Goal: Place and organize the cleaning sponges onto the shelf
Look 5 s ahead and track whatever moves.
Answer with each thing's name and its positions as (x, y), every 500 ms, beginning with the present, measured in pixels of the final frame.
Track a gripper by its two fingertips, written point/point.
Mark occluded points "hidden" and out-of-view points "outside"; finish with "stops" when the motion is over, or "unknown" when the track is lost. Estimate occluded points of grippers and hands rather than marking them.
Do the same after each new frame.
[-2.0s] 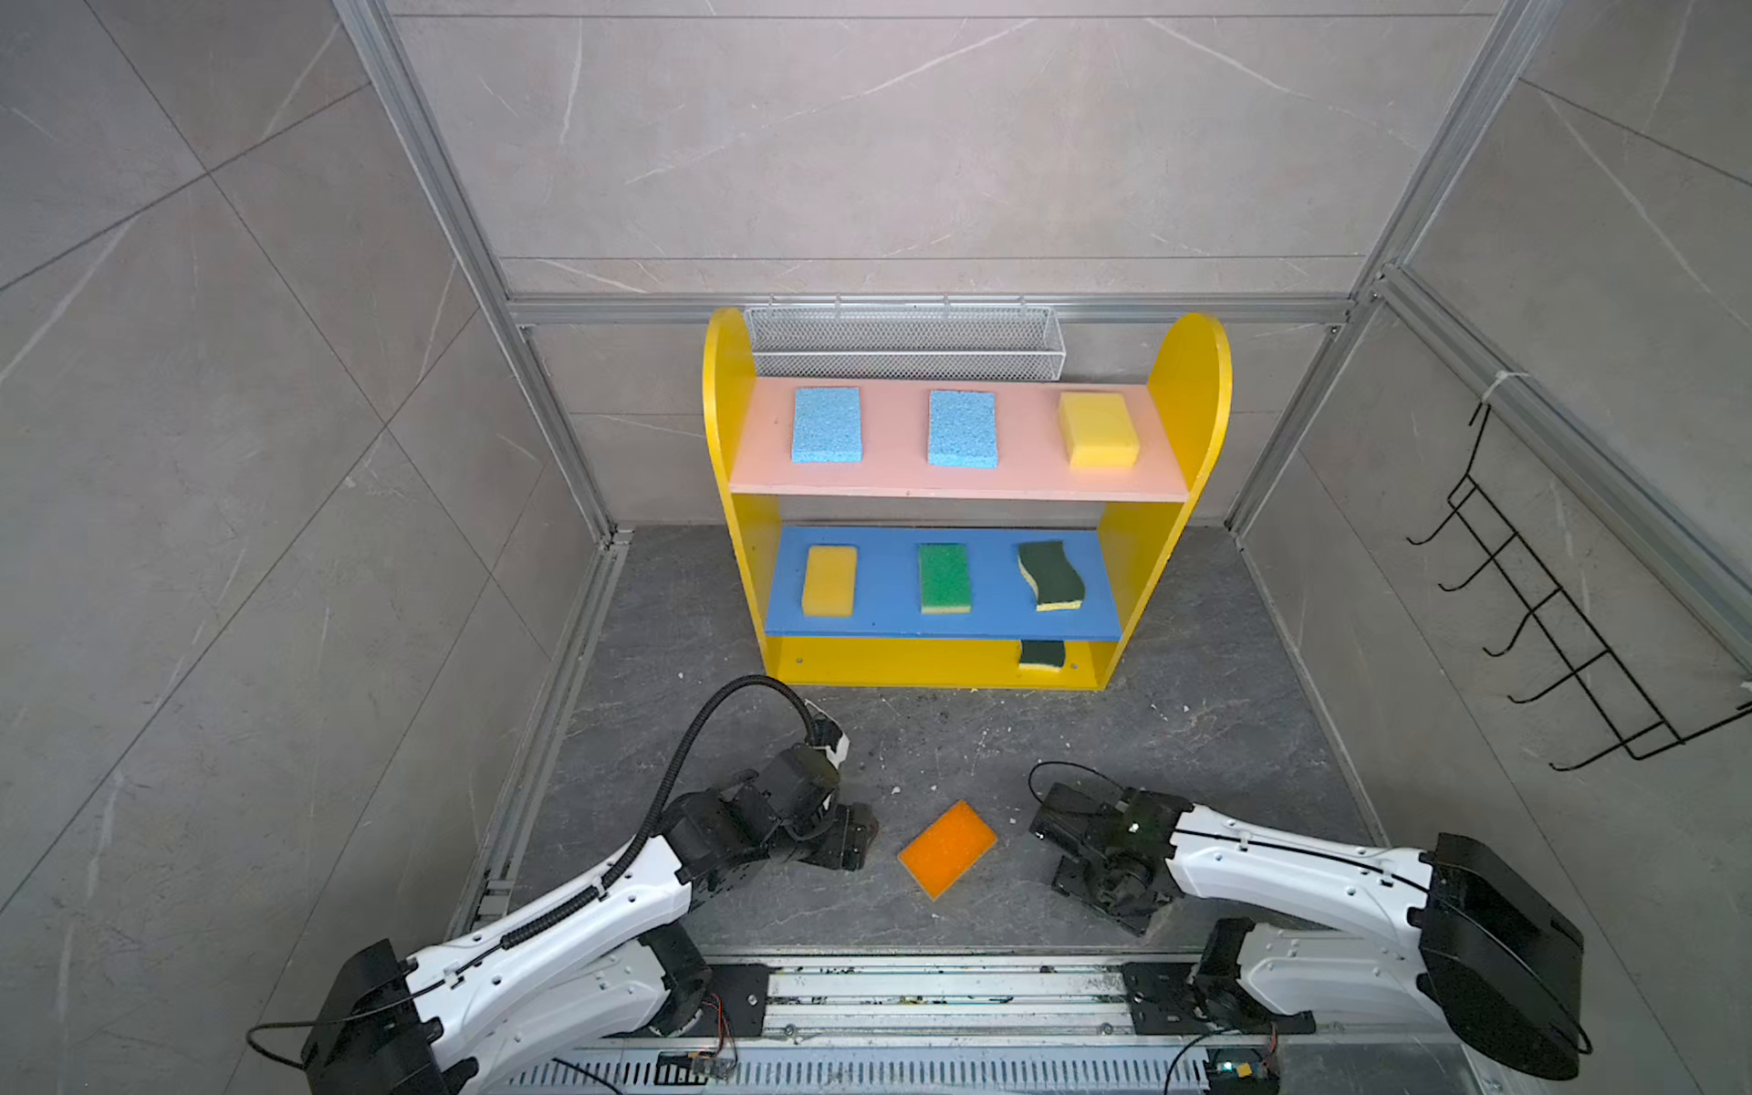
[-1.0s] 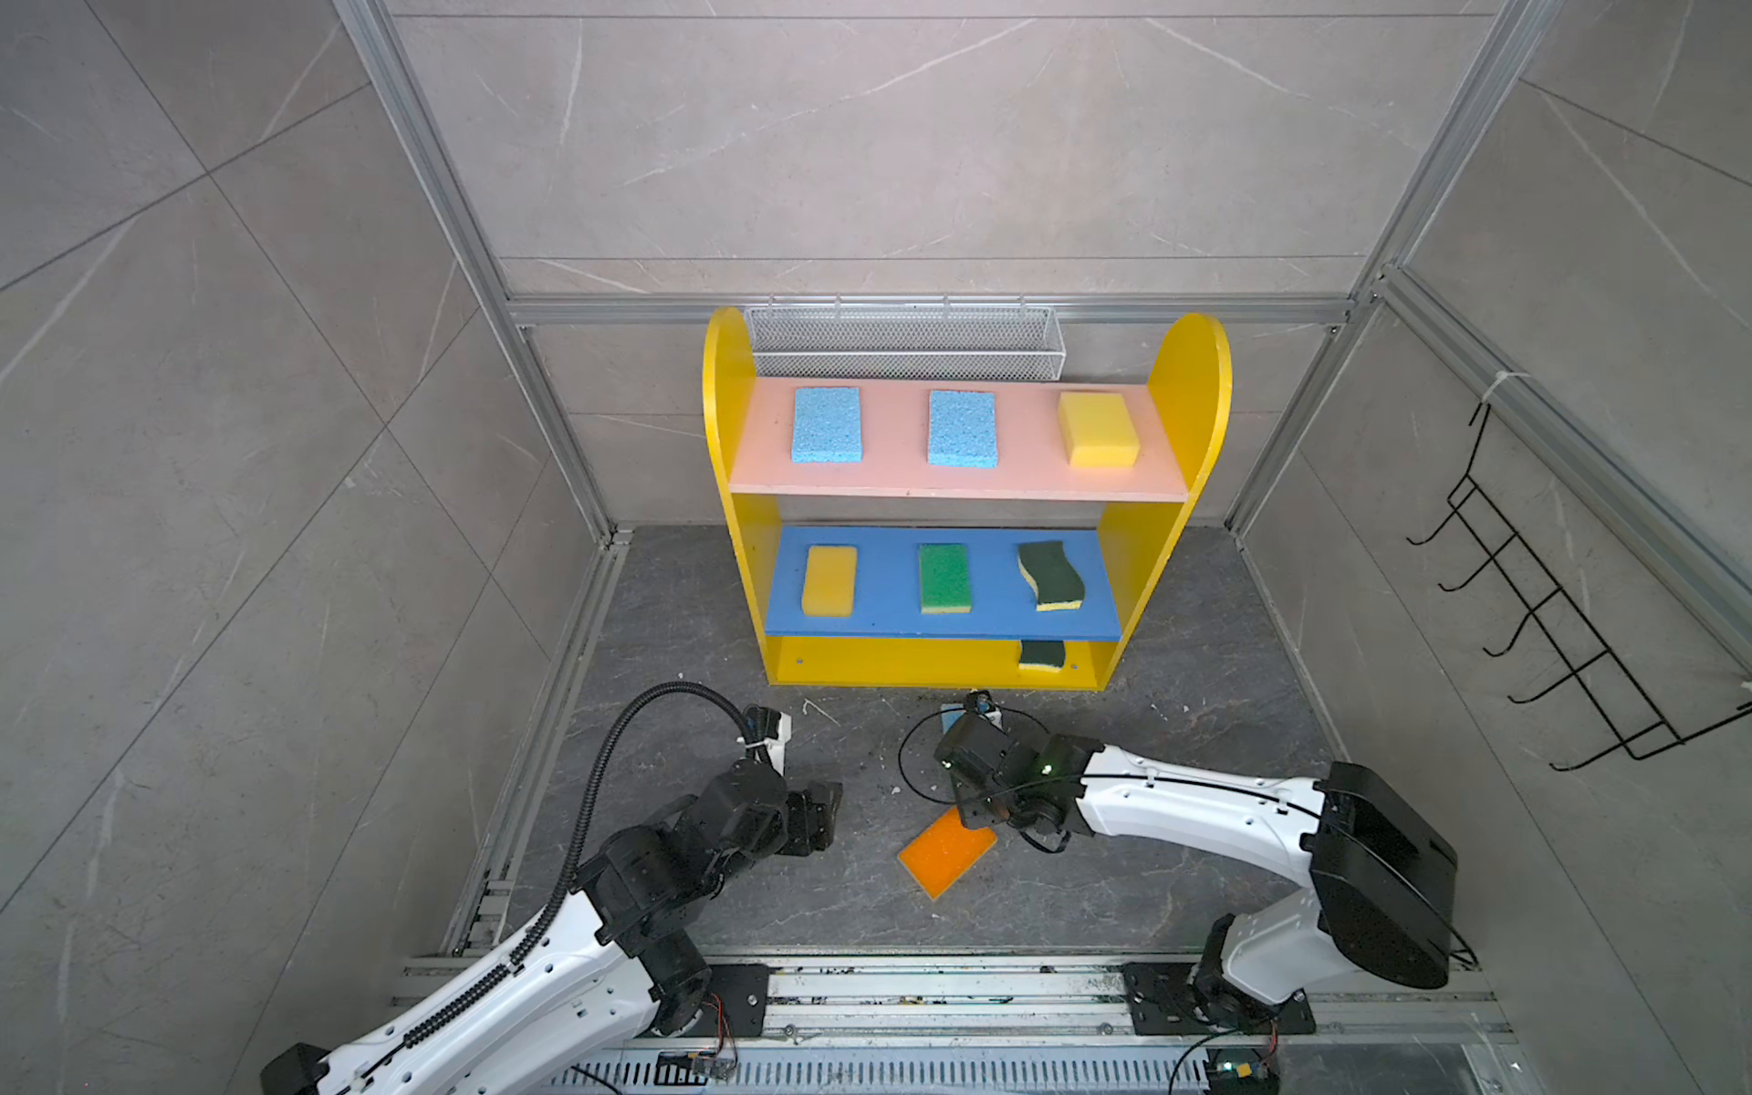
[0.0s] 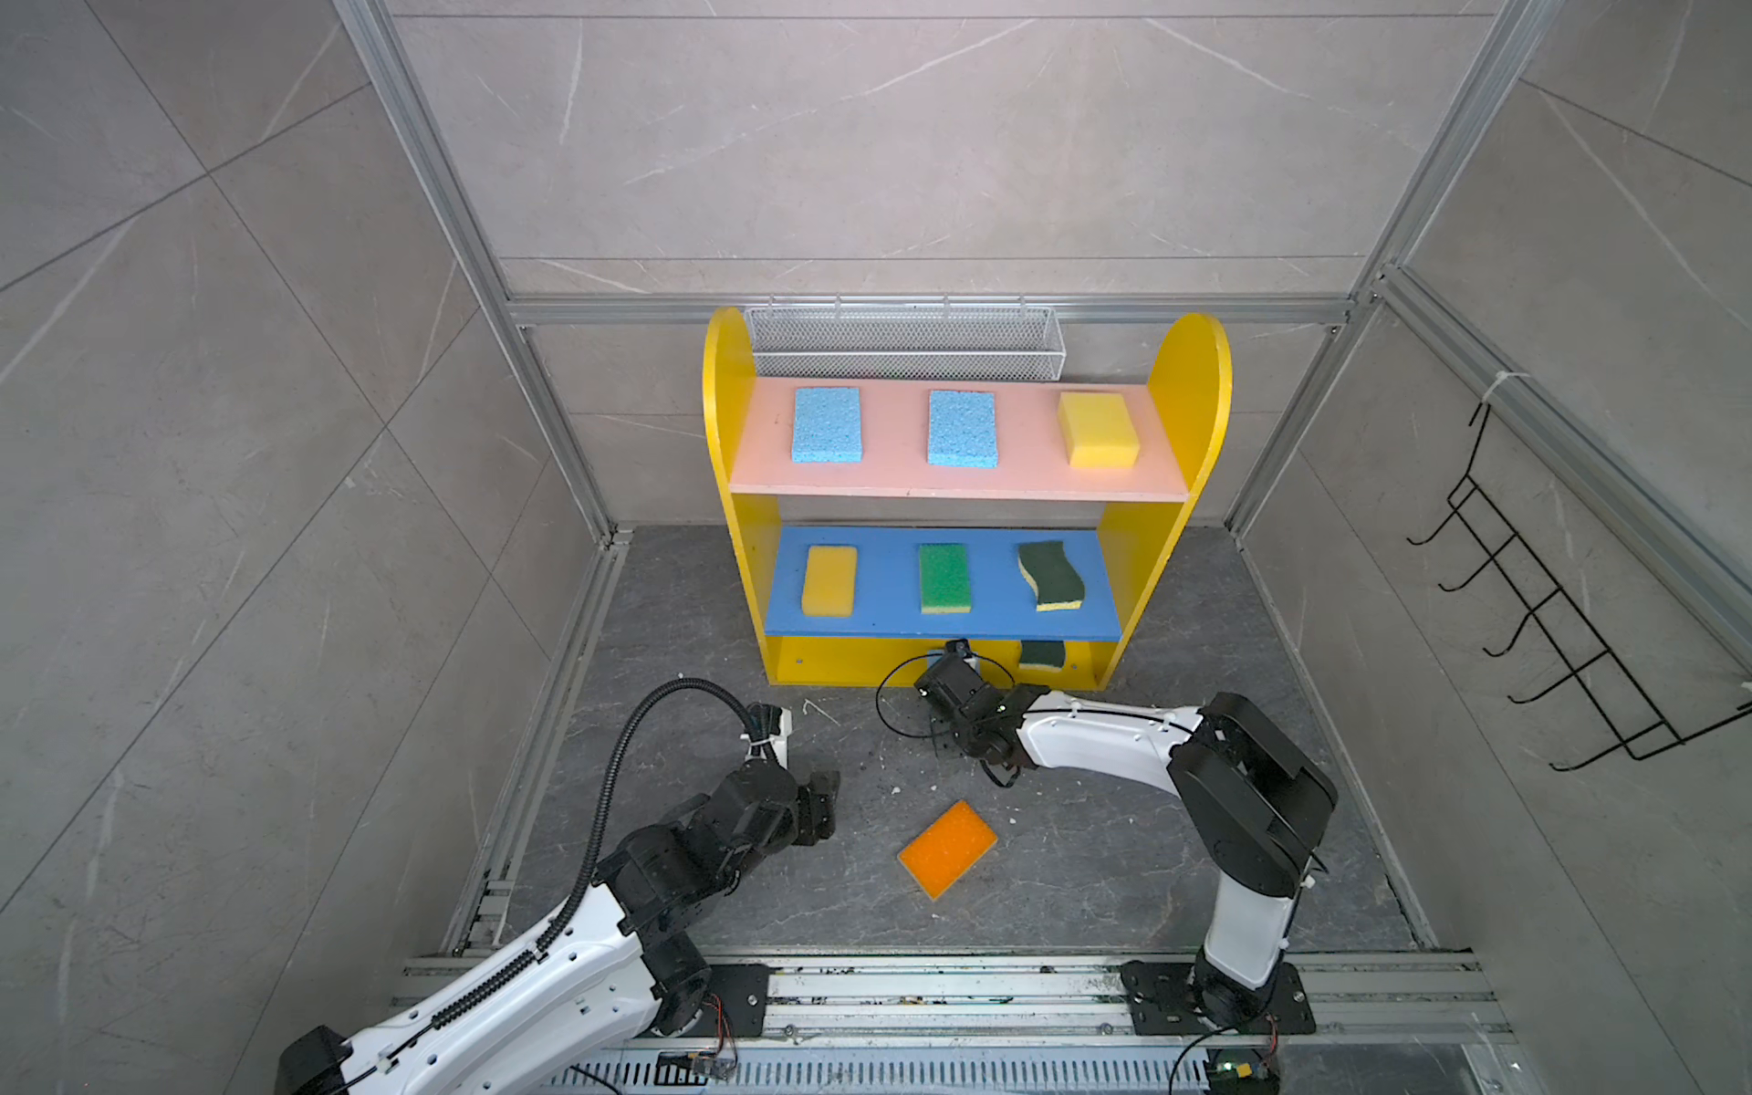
robot's right gripper: (942, 726)/(973, 720) (936, 711)/(966, 706) (936, 708)/(968, 704) (933, 701)/(964, 698) (941, 696)/(971, 694) (941, 689)/(971, 688) (928, 695)/(967, 693) (925, 696)/(972, 693) (925, 690)/(975, 686) (919, 687)/(974, 681) (934, 696)/(987, 690)

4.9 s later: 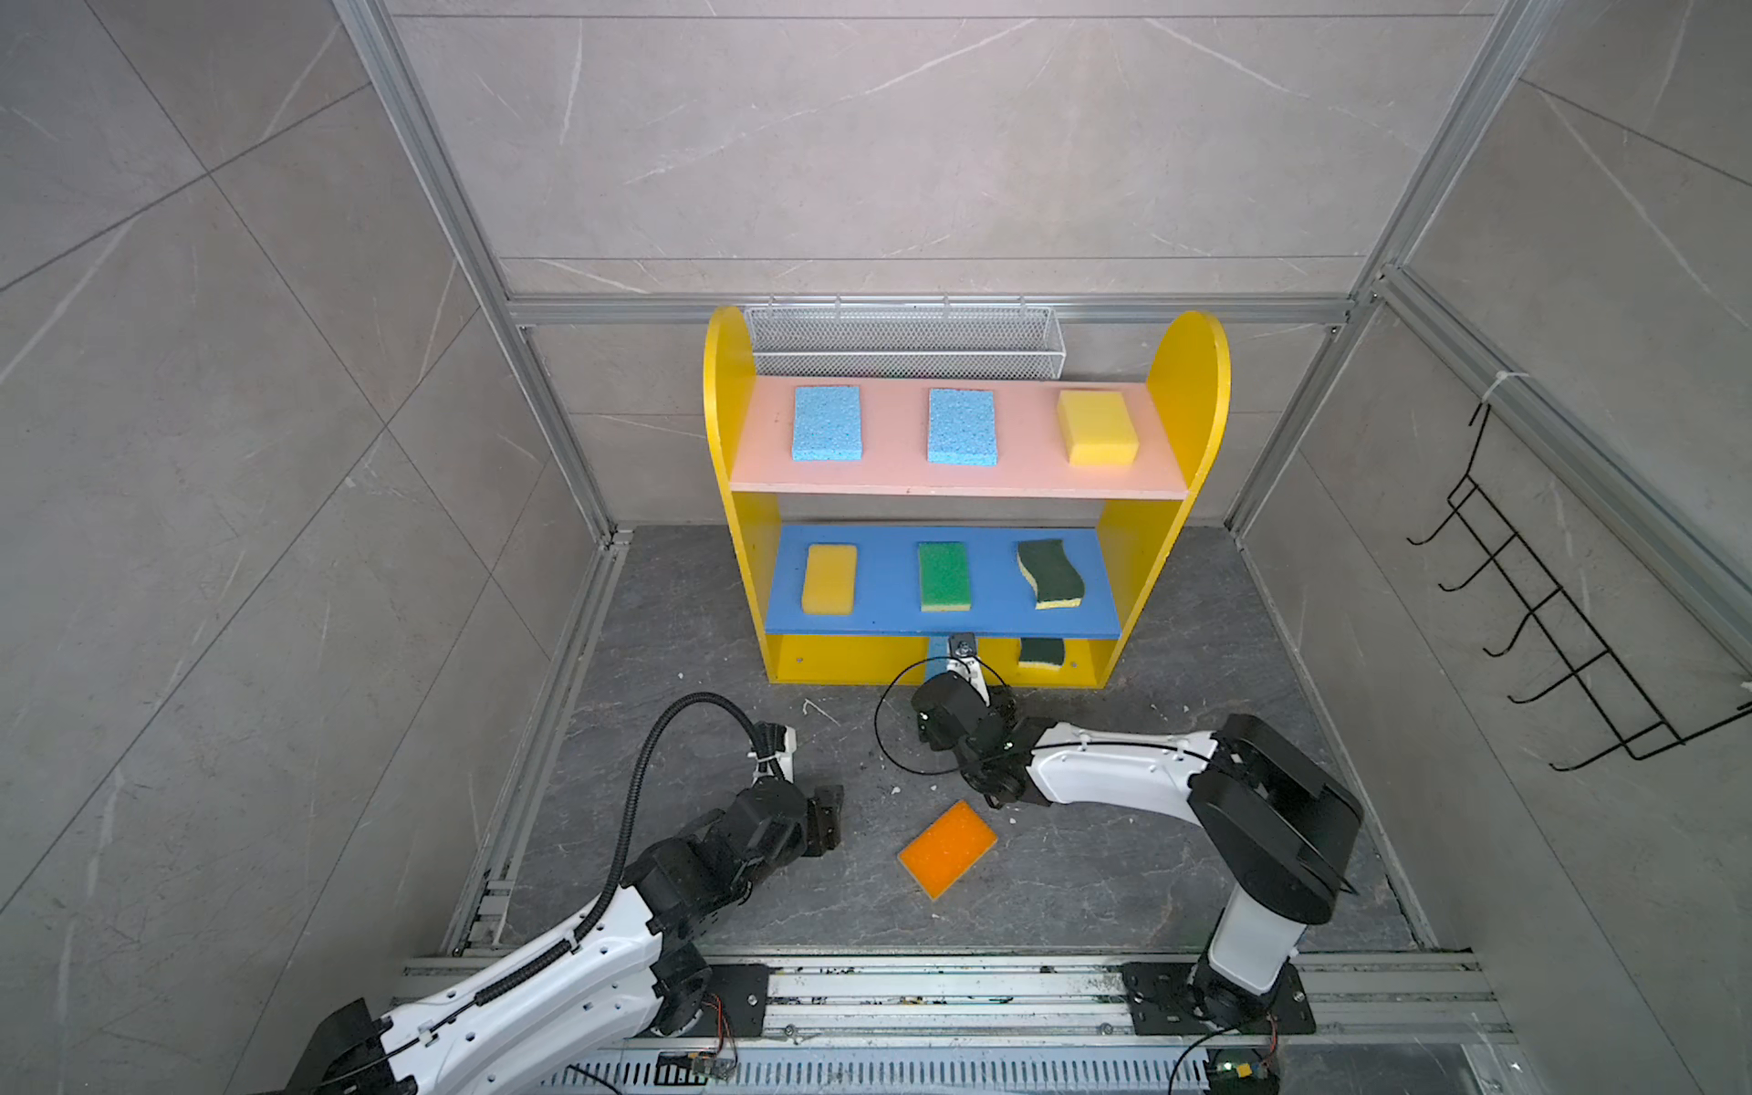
thin blue sponge: (950, 668) (950, 668) (950, 668) (950, 668) (950, 666) (948, 659) (943, 653) (939, 645) stops
robot's left gripper: (791, 794)/(841, 791) (799, 799)/(838, 798) (813, 796)/(848, 795) (812, 797)/(846, 796) (816, 796)/(849, 795) stops
robot's right gripper: (929, 696)/(983, 689) (973, 749)/(989, 749) (962, 752)/(968, 754) (956, 733)/(960, 735) (961, 710)/(964, 713) (964, 698)/(968, 701) (961, 689)/(964, 692) (955, 678)/(958, 680) (950, 670)/(952, 673) stops

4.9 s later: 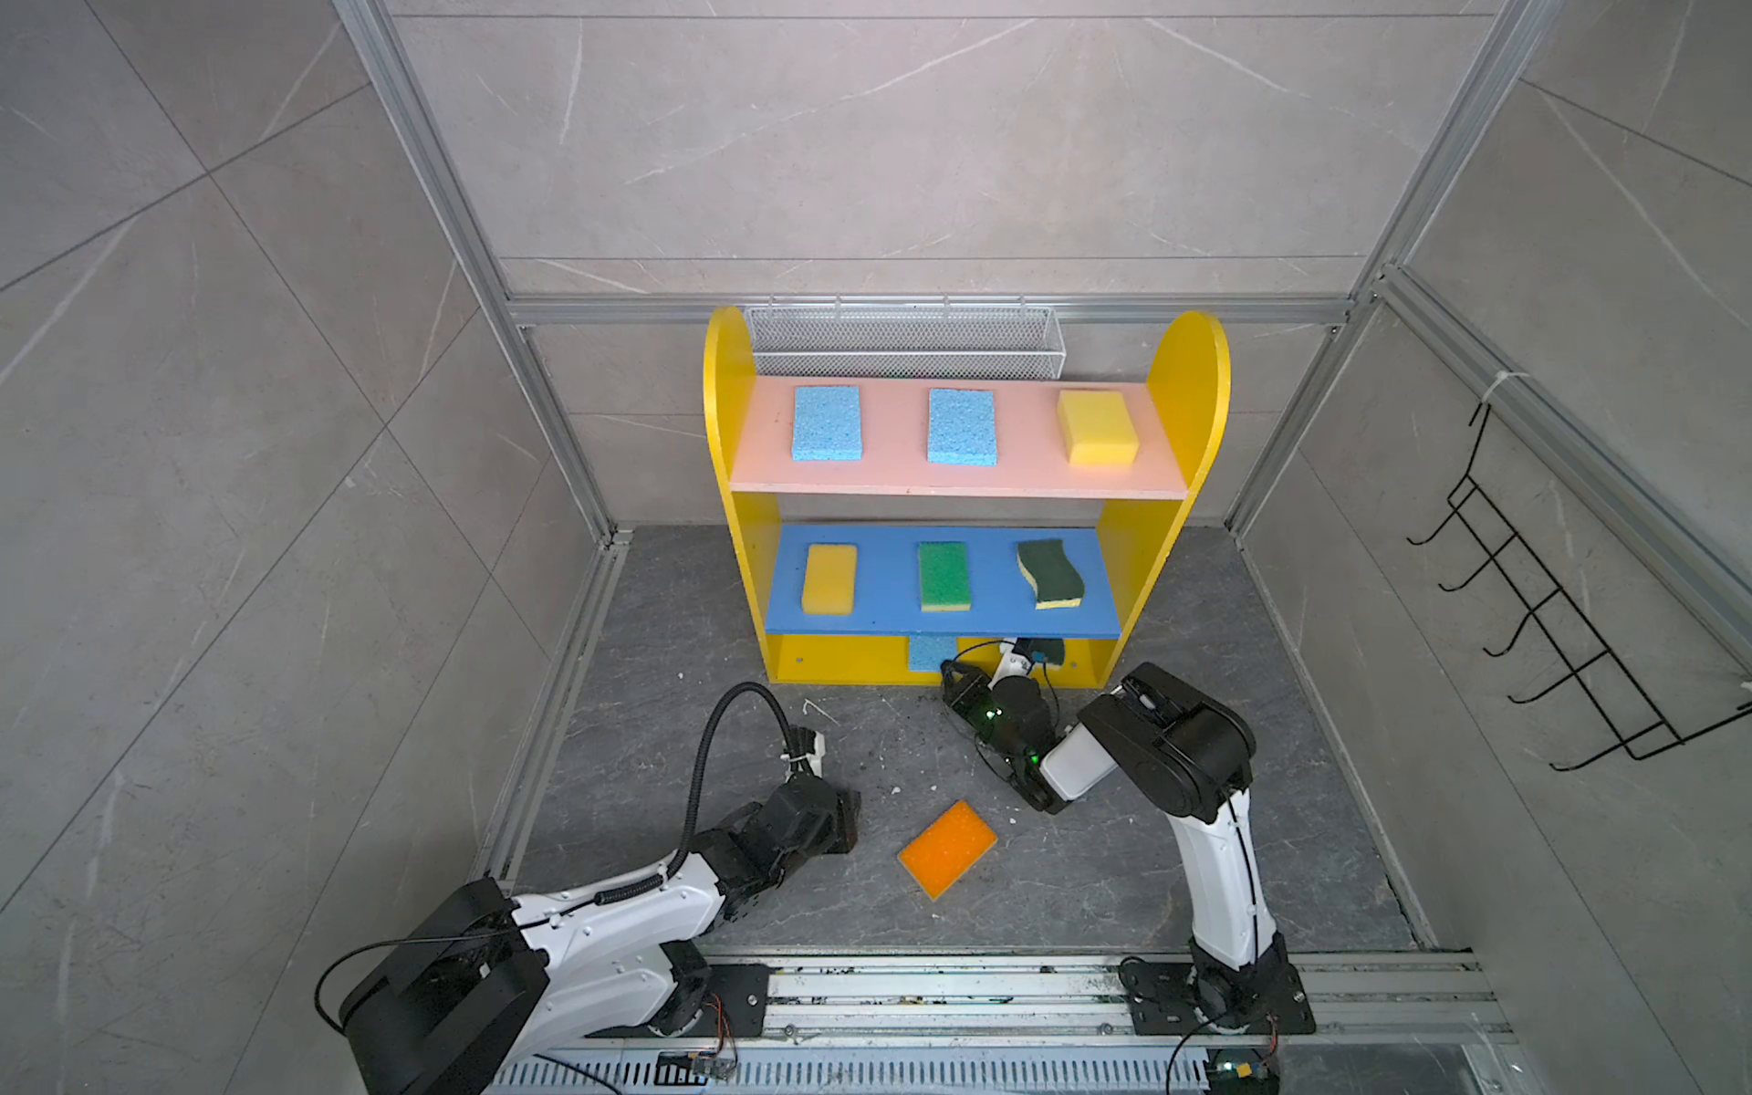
robot's left gripper: (827, 800)/(858, 798) (820, 803)/(856, 801) (819, 805)/(865, 808) (866, 828)/(918, 856) (897, 854)/(945, 896) (905, 849)/(955, 896) (901, 845)/(951, 894) (902, 843)/(952, 898) (898, 844)/(944, 902) (903, 849)/(943, 898) (915, 858)/(958, 907)
robot's right gripper: (943, 664)/(946, 667) (942, 692)/(954, 699) (986, 711)/(1012, 715) (1090, 719)/(1146, 733) (1119, 741)/(1182, 758) stops

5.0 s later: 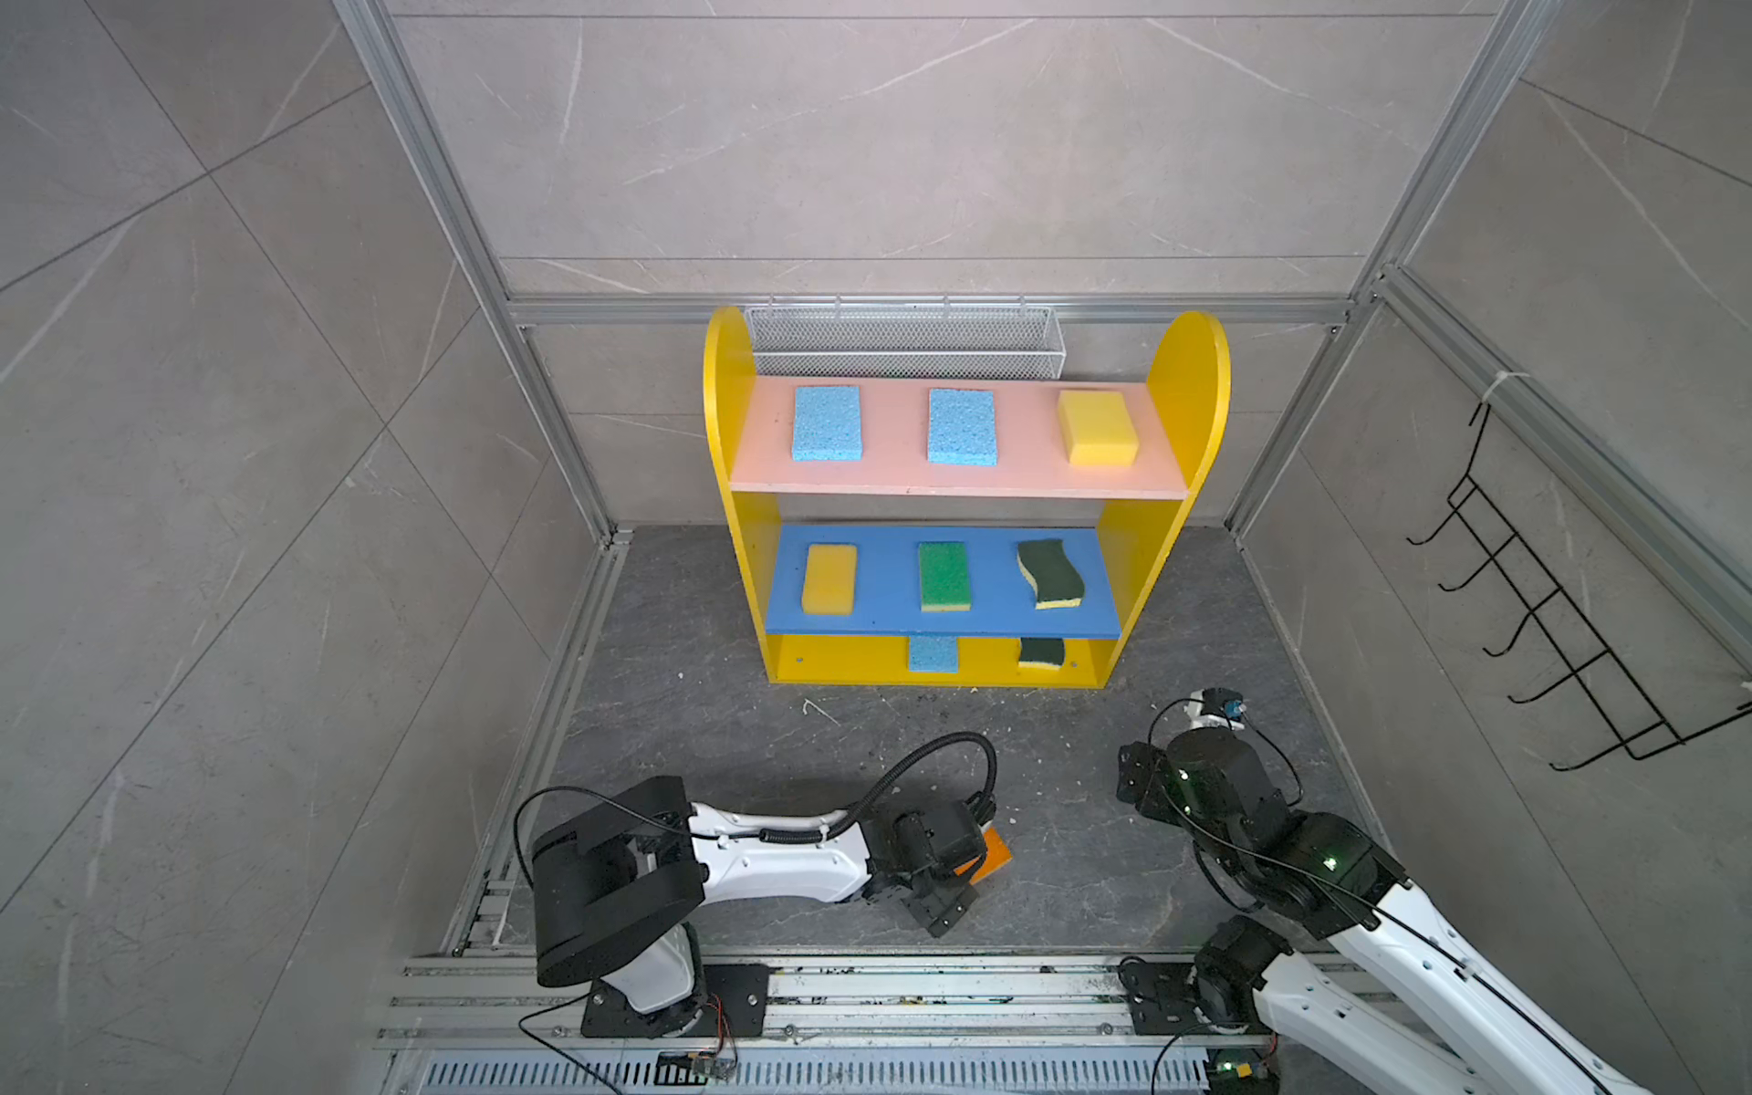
orange sponge: (964, 860) (969, 862) (923, 782) (853, 712) (832, 674) (834, 654) stops
robot's left gripper: (915, 858)/(958, 907) (922, 869)/(957, 911) (902, 830)/(936, 847) (831, 753)/(866, 751) (808, 718)/(842, 713) (820, 690)/(854, 685) (820, 686)/(861, 680) (812, 686)/(862, 679) (805, 674)/(857, 665) (818, 728)/(838, 725) (842, 742)/(844, 742)
robot's right gripper: (1121, 752)/(1184, 769) (1124, 751)/(1187, 768) (1119, 753)/(1181, 767) (1113, 741)/(1175, 749) (1100, 731)/(1161, 736) (1084, 729)/(1142, 731) stops

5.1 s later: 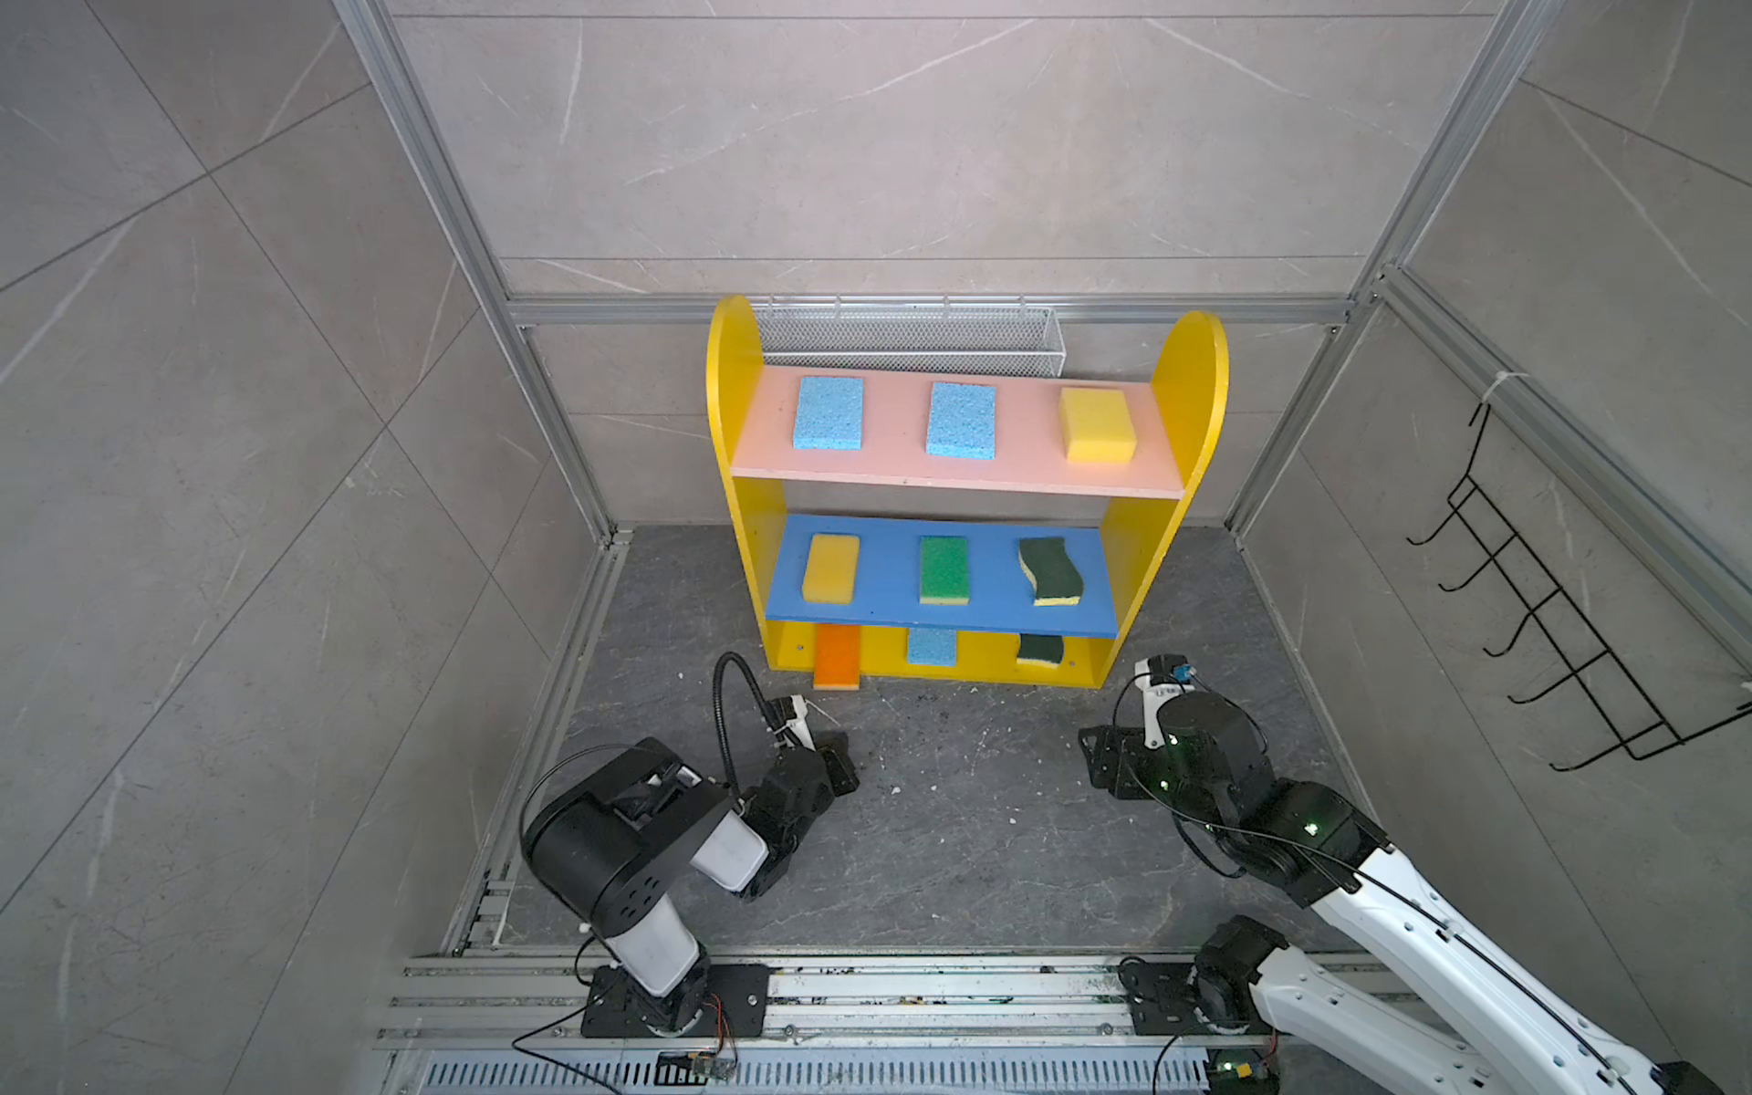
robot's left gripper: (845, 738)/(847, 738) (853, 714)/(854, 713) (842, 702)/(843, 702) (841, 699)/(841, 698) (847, 684)/(847, 683) (844, 679)/(844, 678) (841, 663)/(841, 662) (839, 658)/(840, 657) (840, 654)/(840, 653) (833, 681)/(834, 679) (822, 701)/(826, 698)
robot's right gripper: (1080, 734)/(1131, 735) (1066, 744)/(1116, 742) (1056, 745)/(1104, 743) (1057, 746)/(1105, 744) (1057, 751)/(1105, 748) (1056, 754)/(1104, 751) (1052, 754)/(1099, 751) (1051, 759)/(1098, 756) (1051, 758)/(1098, 755) (1059, 760)/(1101, 757) (1081, 752)/(1125, 753)

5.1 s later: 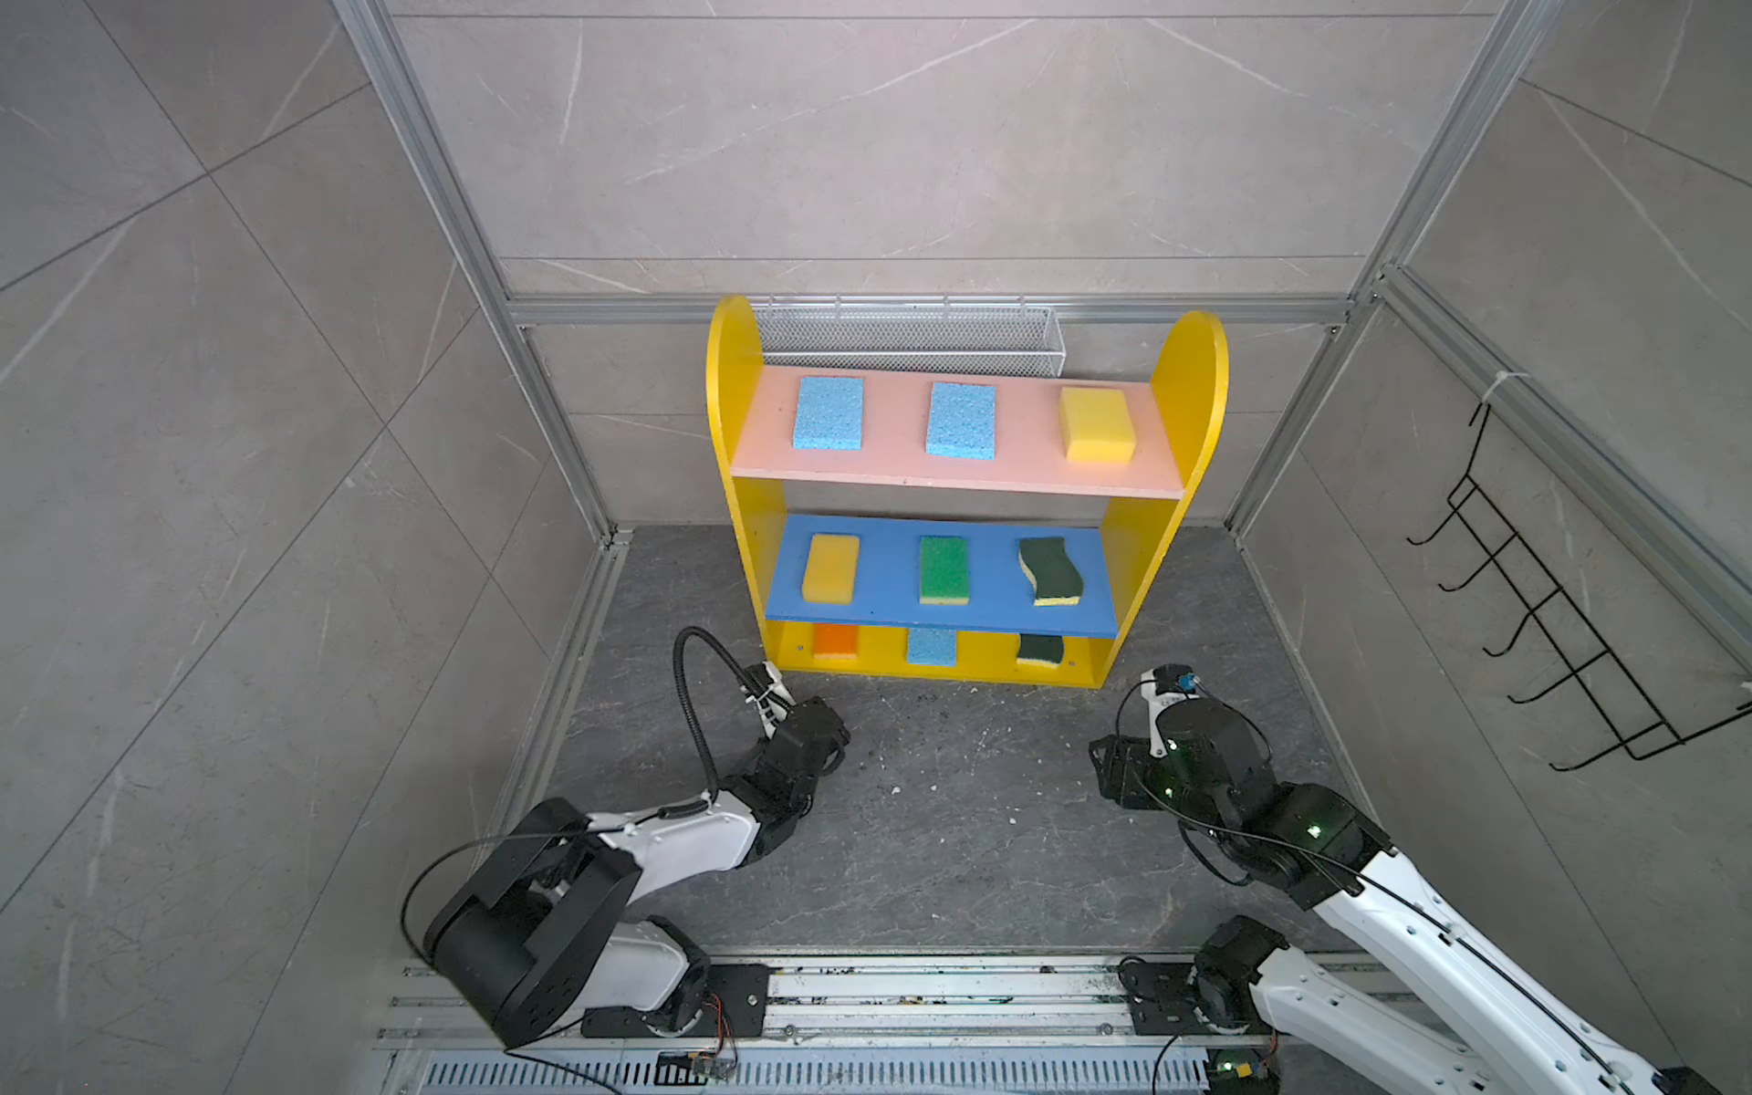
robot's left gripper: (815, 702)/(820, 699) (762, 701)/(784, 694) (718, 672)/(755, 663) (698, 641)/(751, 633) (693, 593)/(749, 586) (679, 617)/(733, 612) (644, 672)/(702, 658) (643, 682)/(709, 668) (661, 712)/(724, 701) (664, 700)/(728, 691) (663, 689)/(727, 680)
robot's right gripper: (1090, 748)/(1137, 751) (1112, 697)/(1165, 706) (1117, 664)/(1174, 675) (1117, 647)/(1185, 657) (1128, 619)/(1195, 629) (1163, 624)/(1224, 643) (1190, 655)/(1243, 681) (1167, 674)/(1228, 702) (1130, 669)/(1195, 683) (1109, 675)/(1175, 678) (1108, 669)/(1175, 672)

